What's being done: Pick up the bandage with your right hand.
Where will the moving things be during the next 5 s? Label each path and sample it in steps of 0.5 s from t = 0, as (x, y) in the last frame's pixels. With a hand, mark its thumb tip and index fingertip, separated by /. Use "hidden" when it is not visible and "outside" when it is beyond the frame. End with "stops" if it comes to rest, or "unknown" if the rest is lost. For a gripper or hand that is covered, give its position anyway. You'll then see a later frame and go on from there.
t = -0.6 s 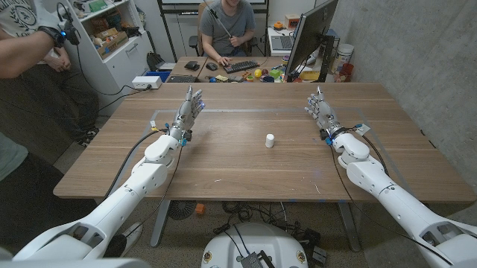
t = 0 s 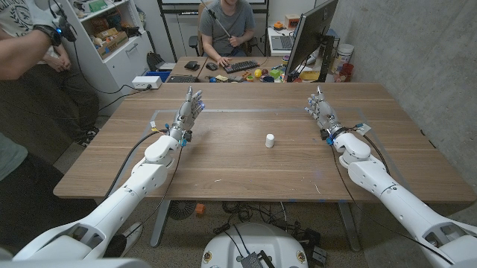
right robot hand: (318, 86)/(312, 95) (300, 94)/(301, 98) (282, 103)/(290, 101) (271, 115)/(282, 106) (266, 125)/(277, 111) (262, 134)/(274, 121) (265, 141)/(270, 130) (266, 145)/(270, 134) (267, 145)/(271, 136) stops

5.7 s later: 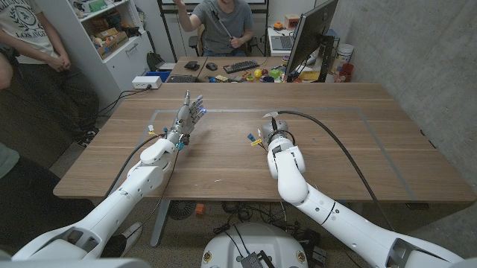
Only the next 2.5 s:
right robot hand: (268, 143)/(273, 138) (269, 142)/(273, 137) (271, 136)/(275, 130) (274, 118)/(279, 112) (279, 94)/(284, 88) (282, 90)/(286, 84)

